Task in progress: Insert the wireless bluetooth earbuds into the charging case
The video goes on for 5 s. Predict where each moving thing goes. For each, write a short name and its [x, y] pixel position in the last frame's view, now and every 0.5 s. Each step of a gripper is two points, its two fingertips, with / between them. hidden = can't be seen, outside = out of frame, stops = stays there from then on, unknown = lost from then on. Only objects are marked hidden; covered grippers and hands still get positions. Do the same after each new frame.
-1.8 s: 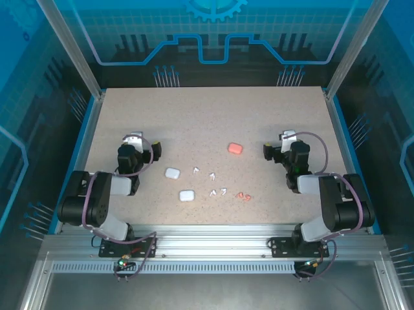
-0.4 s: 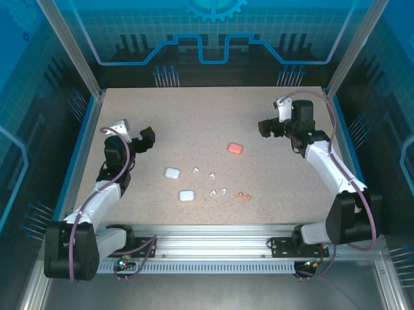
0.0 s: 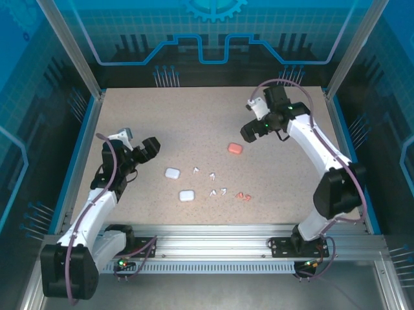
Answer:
pink charging case: [235, 149] [235, 149] [235, 149] [235, 148] [235, 148] hidden [231, 142] [228, 144] [226, 145] stops
robot's left gripper: [139, 149]/[156, 141] [140, 156]/[157, 147] [140, 156]/[157, 148] [140, 157]/[157, 148] [140, 156]/[157, 147] [157, 151]/[169, 145] [198, 150]/[203, 146] [217, 152]/[221, 149] [220, 150]/[224, 148] stops
robot's right gripper: [246, 134]/[265, 123] [235, 150]/[247, 134] [235, 159]/[243, 142] [233, 157]/[239, 145] [233, 157]/[237, 149] [235, 155]/[238, 148] [231, 148]/[235, 140] [228, 152]/[232, 143] [226, 153]/[229, 144] stops

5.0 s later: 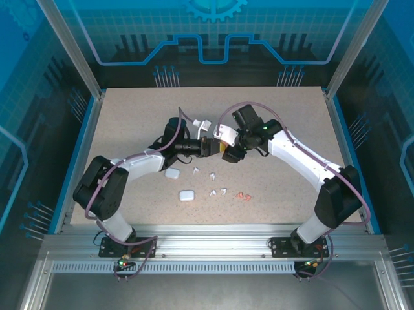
pink charging case: [224, 147] [221, 150] [218, 153] [216, 154] [216, 154] [217, 154] [212, 158] [209, 158] stops
robot's left gripper: [223, 150]/[225, 149] [214, 148]/[216, 150] [213, 155]/[214, 159] [214, 156]/[215, 160] [213, 156]/[215, 160] [214, 157]/[215, 161] [208, 160]/[210, 164] [203, 160]/[205, 165] stops
robot's right gripper: [225, 156]/[229, 144] [230, 160]/[241, 137] [226, 160]/[236, 137] [220, 157]/[227, 135] [221, 152]/[230, 131] [224, 144]/[235, 124] [244, 155]/[260, 148] [249, 193]/[261, 192] [245, 197]/[255, 196] [246, 197]/[252, 196] [246, 196]/[250, 195]

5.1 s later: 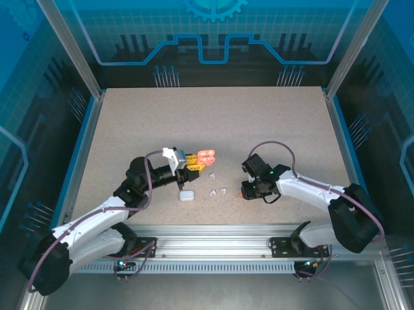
pink charging case: [206, 158] [211, 158] [213, 158] [213, 158] [213, 158] hidden hidden [215, 158] [216, 157] [217, 155] [215, 153]
robot's left gripper: [203, 161]/[205, 165] [207, 162]/[208, 166] [210, 161]/[212, 165] [211, 162]/[212, 165] [211, 161]/[213, 165] [211, 161]/[213, 165] [211, 161]/[213, 165] [212, 162]/[213, 166] [212, 160]/[214, 164] [213, 158]/[215, 163] [212, 156]/[213, 160]
robot's right gripper: [246, 194]/[250, 193] [245, 169]/[248, 167] [234, 151]/[237, 146] [222, 152]/[223, 147] [221, 153]/[222, 148] [221, 155]/[222, 150] [220, 158]/[221, 153] [220, 161]/[223, 150] [230, 151]/[238, 136] [230, 150]/[240, 138] [232, 153]/[244, 147]

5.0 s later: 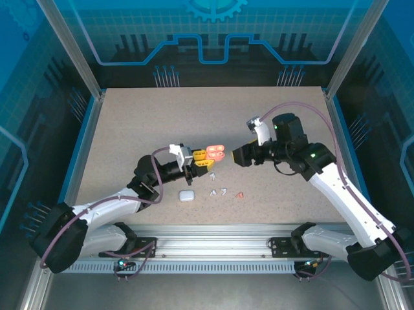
pink earbud: [240, 195] [240, 195] hidden hidden hidden hidden [232, 159] hidden hidden hidden hidden
robot's right gripper: [233, 154]/[244, 148] [241, 189]/[250, 188] [239, 194]/[246, 193] [238, 195]/[244, 194] [238, 195]/[242, 194] [238, 186]/[241, 185] [237, 166]/[241, 163] [222, 152]/[225, 148] [212, 153]/[214, 148] [210, 154]/[213, 150] [209, 157]/[212, 153]

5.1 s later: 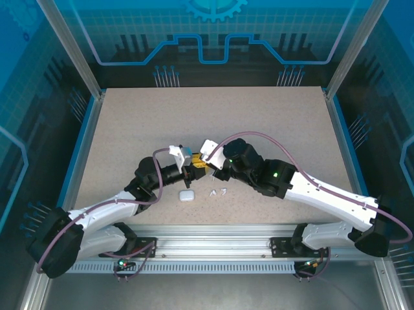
pink charging case: hidden [212, 156] [212, 156] [212, 154] [212, 153] [214, 153] [215, 155] [214, 158] [214, 160] [214, 161] [225, 158]
robot's left gripper: [209, 159]/[210, 163] [209, 160]/[211, 163] [209, 159]/[210, 163] [208, 157]/[210, 161] [210, 156]/[212, 160] [212, 155]/[213, 159] [212, 156]/[214, 160] [211, 158]/[212, 162] [211, 160]/[212, 164] [212, 161]/[213, 166] [204, 154]/[211, 175]
robot's right gripper: [209, 158]/[212, 153] [209, 159]/[213, 152] [214, 157]/[225, 142] [222, 152]/[235, 140] [215, 153]/[227, 143] [210, 156]/[217, 150] [216, 156]/[223, 147] [222, 169]/[227, 150] [218, 171]/[218, 157] [218, 166]/[218, 161] [226, 163]/[227, 159]

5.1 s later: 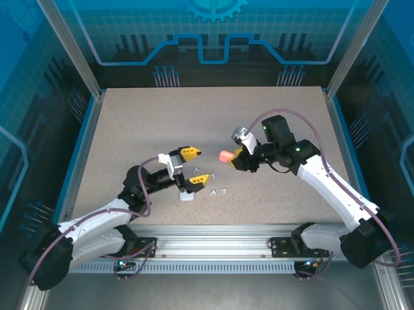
pink charging case: [228, 157] [230, 167] [233, 172] [234, 172] [235, 172] [235, 172] hidden hidden hidden [235, 172] [235, 172]
white charging case: [187, 196] [187, 196] [187, 196] [187, 196] [187, 196] [187, 196] hidden hidden hidden hidden [216, 161]
robot's left gripper: [201, 153]/[209, 174] [185, 148]/[200, 168] [182, 149]/[197, 168] [176, 149]/[194, 165] [146, 147]/[168, 149] [124, 157]/[139, 144] [123, 164]/[133, 147] [124, 164]/[132, 147] [124, 163]/[133, 147] [147, 162]/[153, 151] [182, 164]/[188, 157]
robot's right gripper: [230, 162]/[232, 158] [232, 170]/[235, 169] [232, 174]/[236, 173] [236, 171]/[246, 168] [214, 175]/[225, 162] [194, 195]/[199, 175] [192, 205]/[192, 186] [188, 203]/[187, 189] [189, 201]/[189, 192] [203, 183]/[205, 175] [217, 167]/[220, 159]

